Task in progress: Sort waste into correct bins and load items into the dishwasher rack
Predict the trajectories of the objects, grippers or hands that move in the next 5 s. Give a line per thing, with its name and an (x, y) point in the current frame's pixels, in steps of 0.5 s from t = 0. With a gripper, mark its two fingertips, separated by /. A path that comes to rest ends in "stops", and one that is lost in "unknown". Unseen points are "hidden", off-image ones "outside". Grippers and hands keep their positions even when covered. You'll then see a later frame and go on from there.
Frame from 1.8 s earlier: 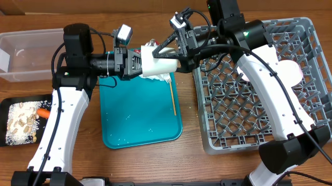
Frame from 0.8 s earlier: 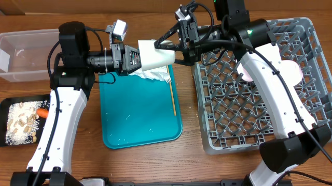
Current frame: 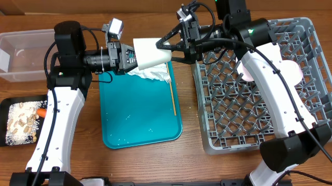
white cup: (151, 53) (153, 52) (153, 51) (152, 51) (151, 51) (149, 51) (148, 51) (148, 51) (148, 49) (157, 40) (193, 49)
robot's left gripper: (150, 56)/(150, 56) (150, 55)/(150, 55) (150, 54)/(150, 54) (150, 55)/(150, 55) (149, 55)/(150, 55) (149, 56)/(150, 54) (149, 56)/(149, 53) (148, 55)/(149, 51) (147, 53)/(149, 49) (144, 52)/(147, 47) (136, 56)/(141, 49)
robot's right gripper: (159, 48)/(163, 56) (158, 45)/(164, 57) (158, 46)/(164, 56) (158, 46)/(164, 56) (159, 47)/(163, 56) (159, 47)/(163, 55) (159, 47)/(163, 55) (159, 45)/(163, 55) (158, 43)/(164, 52) (168, 35)/(173, 45) (187, 28)/(193, 39)

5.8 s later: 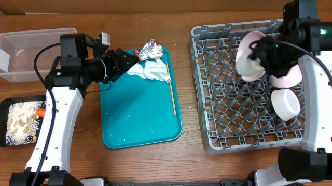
white cup: (250, 65) (255, 81) (252, 95) (251, 96) (250, 97) (249, 98) (249, 98) (249, 98) (248, 98) (245, 102) (245, 103)
robot's left gripper: (130, 66)/(137, 59) (130, 69)/(138, 62) (130, 69)/(138, 62) (128, 71)/(139, 61) (125, 77)/(139, 67) (121, 83)/(137, 73) (121, 83)/(137, 74) (121, 83)/(137, 74) (121, 83)/(137, 73) (120, 83)/(138, 73) (122, 82)/(142, 72)
robot's right gripper: (249, 58)/(264, 68) (253, 79)/(269, 87) (248, 88)/(263, 96) (241, 90)/(266, 103) (218, 78)/(242, 87) (254, 78)/(260, 81) (271, 81)/(271, 81) (266, 84)/(266, 84) (260, 91)/(260, 91) (251, 101)/(251, 101) (213, 86)/(236, 92)

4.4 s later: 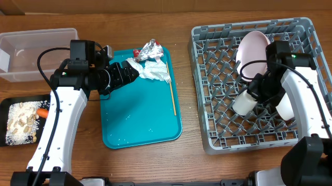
crumpled white napkin: (149, 70) (149, 70) (149, 70) (149, 70) (149, 70) (149, 70) (149, 70) (149, 70) (148, 72) (146, 79) (142, 84)
robot's left gripper: (121, 83)/(137, 73) (120, 82)/(140, 71) (122, 85)/(143, 75) (123, 85)/(137, 78) (120, 76)/(140, 66) (133, 71)/(148, 53) (136, 67)/(154, 47) (143, 75)/(158, 55) (143, 86)/(157, 68) (146, 83)/(151, 77) (140, 86)/(140, 86)
robot's right gripper: (254, 100)/(254, 100) (224, 85)/(244, 93) (193, 92)/(214, 93) (188, 89)/(209, 90) (185, 82)/(206, 81) (190, 79)/(213, 79) stops

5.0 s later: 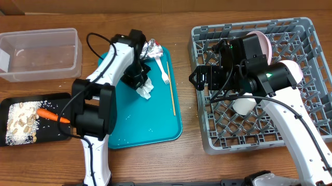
crumpled white napkin: (143, 86) (129, 59) (77, 44) (58, 56) (55, 60) stops
robot's left gripper: (141, 87)/(141, 87) (126, 58)/(126, 58) (67, 44)/(67, 44) (45, 57)/(49, 45) (41, 52)/(47, 33) (88, 58)/(103, 34) (129, 67)/(151, 48) (139, 70)/(160, 51) (149, 63)/(166, 40) (152, 59)/(160, 32) (148, 61)/(150, 38)

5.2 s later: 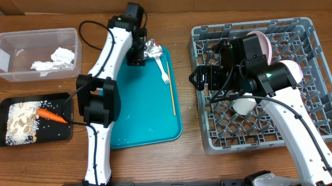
red and silver foil wrapper: (149, 51) (149, 51) (149, 51) (149, 52) (146, 48) (89, 23) (73, 42) (56, 60) (53, 64) stops
robot's left gripper: (140, 64)/(141, 42) (140, 66)/(140, 45) (141, 62)/(141, 50) (144, 56)/(144, 56) (140, 50)/(140, 50) (74, 33)/(74, 33) (40, 54)/(40, 54) (32, 70)/(28, 55) (41, 57)/(37, 43) (32, 83)/(20, 48) (46, 78)/(63, 51)

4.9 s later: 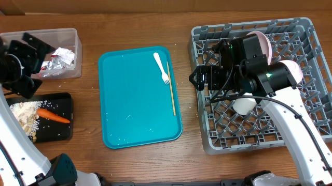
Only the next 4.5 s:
robot's left gripper: (42, 82)/(54, 50) (73, 88)/(96, 72) (82, 102)/(104, 88) (83, 111)/(107, 101) (90, 119)/(113, 107) (85, 121)/(108, 108) (69, 136)/(92, 118) (51, 151)/(68, 125) stops
robot's right gripper: (190, 79)/(214, 78) (190, 79)/(214, 78) (190, 79)/(214, 78) (190, 79)/(214, 78) (190, 79)/(214, 78) (190, 79)/(214, 78) (190, 79)/(214, 78) (184, 72)/(206, 69) (156, 76)/(179, 69) (146, 68)/(169, 61)

